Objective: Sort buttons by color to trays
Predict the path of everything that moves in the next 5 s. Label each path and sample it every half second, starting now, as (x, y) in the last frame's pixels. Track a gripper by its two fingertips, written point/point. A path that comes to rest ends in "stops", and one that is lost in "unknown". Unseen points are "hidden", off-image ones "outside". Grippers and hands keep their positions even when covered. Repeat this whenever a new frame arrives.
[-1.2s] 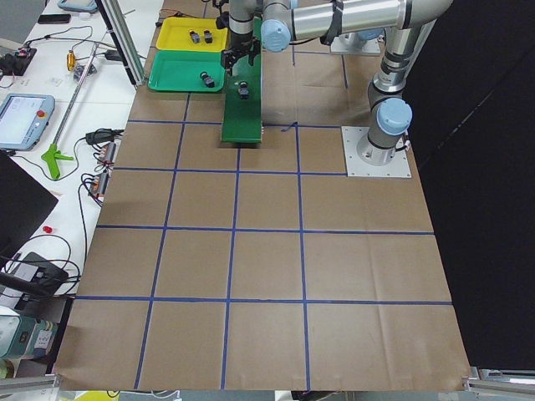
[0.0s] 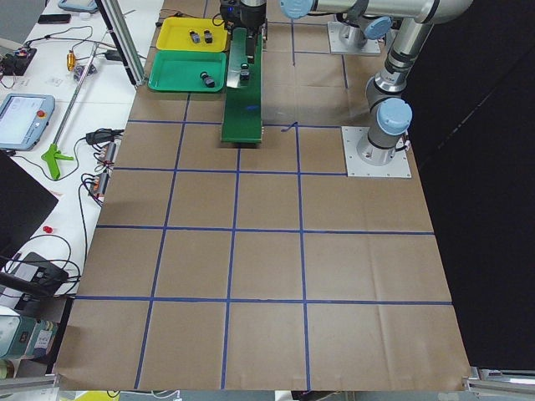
black push button with green cap: (244, 73) (244, 66) (243, 59) (242, 53) (231, 39) (217, 30) (203, 58) (199, 64) stops
robot's right gripper: (252, 44)/(233, 41) (256, 63)/(237, 61) (254, 62)/(236, 62) (250, 56)/(234, 55) (241, 48)/(233, 47) (219, 36)/(210, 34) (203, 53)/(192, 51) (210, 39)/(190, 34) (228, 13)/(211, 4) outside outside

